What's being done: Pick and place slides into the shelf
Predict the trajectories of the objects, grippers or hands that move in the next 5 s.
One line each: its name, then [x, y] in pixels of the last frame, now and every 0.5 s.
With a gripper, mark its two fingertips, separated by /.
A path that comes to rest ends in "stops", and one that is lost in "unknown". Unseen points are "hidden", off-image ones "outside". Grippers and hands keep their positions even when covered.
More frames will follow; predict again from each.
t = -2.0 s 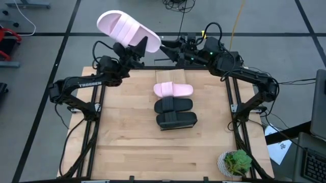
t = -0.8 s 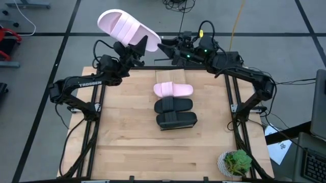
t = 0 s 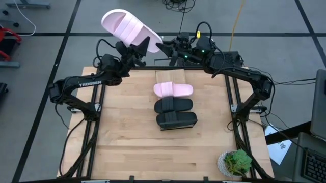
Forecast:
pink slide: [131, 31] [143, 20] [168, 37] [176, 56] [171, 68] [168, 71] [170, 72] [170, 76] [168, 79] stops
pink slide: [173, 90] [173, 90] [173, 90] [173, 90] [173, 90] [173, 90] [173, 90] [171, 93] [169, 96] stops
robot's left gripper: [148, 36]/[149, 37] [157, 43]/[159, 47] [164, 67]/[167, 71] [148, 72]/[153, 76] [128, 73]/[134, 77] [126, 72]/[133, 76] [126, 72]/[133, 76] [126, 71]/[133, 76] [126, 71]/[133, 76] [127, 70]/[134, 75] [129, 69]/[135, 74]
robot's right gripper: [158, 42]/[158, 41] [169, 32]/[169, 30] [189, 37]/[190, 36] [196, 53]/[196, 52] [185, 66]/[185, 65] [180, 66]/[181, 65] [184, 66]/[185, 66] [184, 77]/[185, 77] [180, 74]/[181, 74] [180, 74]/[180, 74] [180, 78]/[181, 77]

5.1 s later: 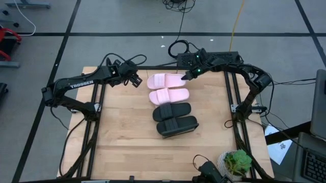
robot's left gripper: [130, 68]/[136, 73] [130, 67]/[136, 73] [130, 67]/[136, 72] [131, 66]/[137, 72] [132, 66]/[137, 72] [132, 66]/[137, 72] [131, 66]/[137, 71] [134, 66]/[139, 71] [121, 65]/[126, 70] stops
robot's right gripper: [181, 79]/[181, 78] [180, 78]/[180, 77] [179, 79]/[180, 79] [179, 79]/[180, 79] [179, 79]/[181, 78] [179, 78]/[182, 77] [182, 70]/[186, 69] [179, 65]/[182, 62] [175, 63]/[178, 59] [173, 65]/[175, 61] [168, 65]/[170, 58]

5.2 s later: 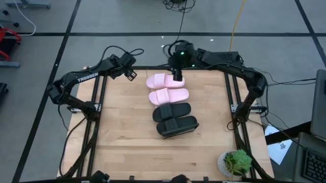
black slide: [177, 126] [177, 126] [177, 126] [177, 126] [177, 126] [177, 126] [177, 126] [177, 126] [176, 126] [173, 126] [169, 127]
robot's left gripper: [122, 64]/[128, 69] [123, 65]/[129, 70] [123, 65]/[128, 70] [120, 70]/[126, 75] [121, 75]/[126, 80] [121, 79]/[126, 84] [117, 87]/[120, 91] stops
robot's right gripper: [167, 69]/[168, 61] [164, 75]/[163, 67] [168, 74]/[168, 66] [193, 92]/[195, 83] [206, 125]/[209, 117] [200, 137]/[204, 130] [197, 132]/[201, 127] [195, 131]/[198, 125] [192, 130]/[195, 124] [192, 131]/[195, 126] [189, 135]/[190, 131]

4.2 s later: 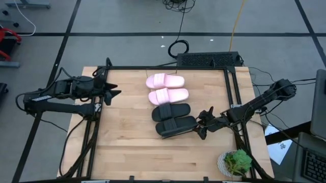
black slide: [171, 112] [168, 112] [165, 112] [165, 112] [165, 112] [164, 112] stops
black slide: [176, 126] [172, 127] [168, 127] [167, 128] [167, 128] [166, 127] [166, 127] [166, 127] [165, 127] stops
robot's left gripper: [118, 86]/[122, 91] [118, 86]/[122, 90] [118, 86]/[122, 91] [118, 85]/[122, 91] [118, 85]/[122, 91] [117, 86]/[121, 91] [117, 86]/[121, 91] [117, 85]/[121, 91] [117, 85]/[121, 91] [117, 85]/[121, 91] [111, 87]/[116, 92]
robot's right gripper: [192, 130]/[195, 125] [191, 132]/[193, 127] [186, 138]/[187, 134] [184, 139]/[185, 136] [185, 139]/[186, 135] [184, 135]/[186, 132] [184, 134]/[185, 131] [183, 135]/[184, 131] [183, 135]/[184, 132] [180, 140]/[181, 137] [189, 145]/[190, 142]

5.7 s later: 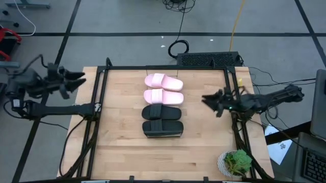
robot's left gripper: [87, 73]/[89, 79] [74, 88]/[72, 96] [99, 105]/[94, 113] [116, 111]/[110, 119] [128, 111]/[124, 118] [130, 110]/[128, 118] stops
robot's right gripper: [201, 101]/[202, 97] [218, 95]/[218, 90] [207, 110]/[206, 105] [206, 111]/[206, 107] [206, 108]/[206, 104] [204, 106]/[205, 101] stops

